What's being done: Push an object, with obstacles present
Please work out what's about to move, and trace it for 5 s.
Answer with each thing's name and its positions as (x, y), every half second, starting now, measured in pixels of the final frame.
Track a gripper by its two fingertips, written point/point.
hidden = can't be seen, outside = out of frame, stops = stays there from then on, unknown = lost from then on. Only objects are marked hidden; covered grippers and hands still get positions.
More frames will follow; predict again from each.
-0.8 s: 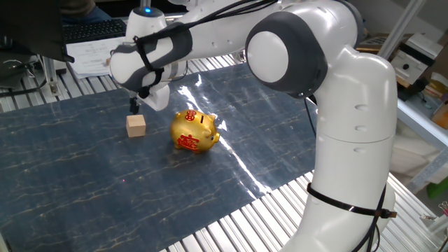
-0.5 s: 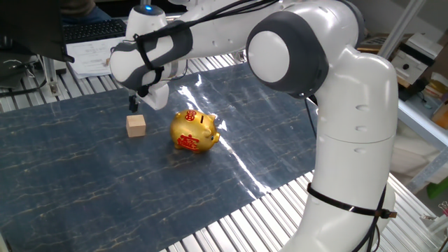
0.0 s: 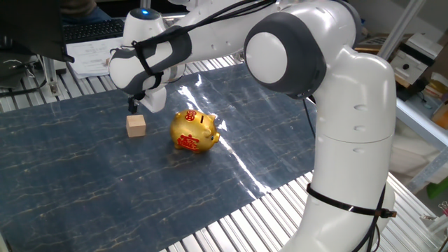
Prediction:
wooden cube: (136, 126) (136, 126) (136, 126) (136, 126) (136, 126) (136, 126) (136, 126) (137, 128) (139, 132) (142, 136) (146, 140)
gripper: (133, 112)/(133, 112) (133, 112)/(133, 112) (133, 113)/(133, 113) (132, 111)/(132, 111) (128, 108)/(128, 108) (127, 109)/(127, 109) (128, 112)/(128, 112) (131, 116)/(131, 116) (136, 125)/(136, 125) (140, 131)/(140, 131) (141, 133)/(141, 133)

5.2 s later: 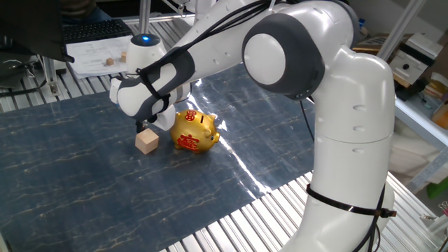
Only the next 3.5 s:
wooden cube: (147, 141) (147, 141) (147, 141) (148, 143) (154, 148) (158, 151) stops
gripper: (141, 133)/(141, 133) (141, 133)/(141, 133) (141, 133)/(141, 133) (141, 135)/(141, 135) (145, 142)/(145, 142) (149, 146)/(149, 146) (151, 139)/(151, 139) (154, 134)/(154, 134)

